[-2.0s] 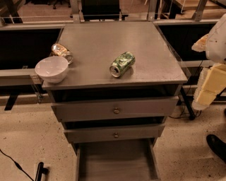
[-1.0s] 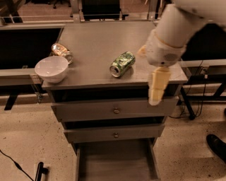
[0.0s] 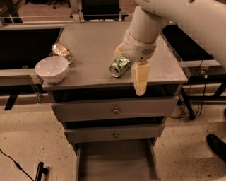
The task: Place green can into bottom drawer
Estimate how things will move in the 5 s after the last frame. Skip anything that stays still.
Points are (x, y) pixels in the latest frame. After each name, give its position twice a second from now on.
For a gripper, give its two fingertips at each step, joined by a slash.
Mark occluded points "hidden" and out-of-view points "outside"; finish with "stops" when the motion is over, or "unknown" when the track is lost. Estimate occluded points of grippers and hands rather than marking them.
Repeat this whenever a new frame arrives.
green can: (122, 64) (122, 64) (122, 64) (122, 64) (123, 65) (123, 65) (120, 62) (125, 63) (124, 75) (120, 83) (117, 97)
robot gripper: (115, 54)/(141, 94) (109, 46)/(143, 76) (106, 47)/(143, 69) (107, 54)/(143, 71) (112, 60)/(138, 72) (115, 61)/(131, 72) (112, 57)/(125, 71) (119, 53)/(126, 74) (120, 64)/(122, 85) (117, 72)/(118, 93) (116, 87)/(114, 107)

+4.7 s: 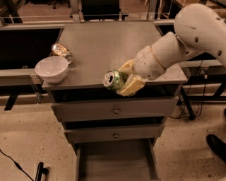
green can: (120, 83) (115, 105) (112, 115) (112, 119) (112, 132) (112, 144) (111, 145) (108, 153) (108, 157) (107, 158) (103, 158)
robot gripper: (117, 72)/(118, 93) (115, 94)/(112, 114) (114, 107)/(108, 124) (115, 111)/(107, 127) (115, 124)/(107, 139) (115, 137)/(106, 150) (114, 138)/(106, 151) (111, 146)/(103, 158) (110, 151)/(103, 163) (109, 152)/(102, 164) (106, 152)/(100, 163)

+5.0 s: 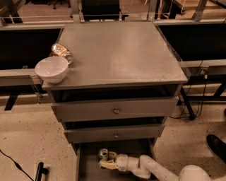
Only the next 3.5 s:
green can: (103, 158) (103, 158) (102, 157) (102, 157) (101, 157) (102, 158) (105, 161) (107, 162)
robot gripper: (106, 152)/(100, 163) (105, 152)/(99, 163) (104, 151)/(99, 163) (103, 150)/(98, 163) (103, 150)/(98, 163) (104, 147)/(99, 168) (106, 144)/(101, 174) (106, 145)/(102, 175)

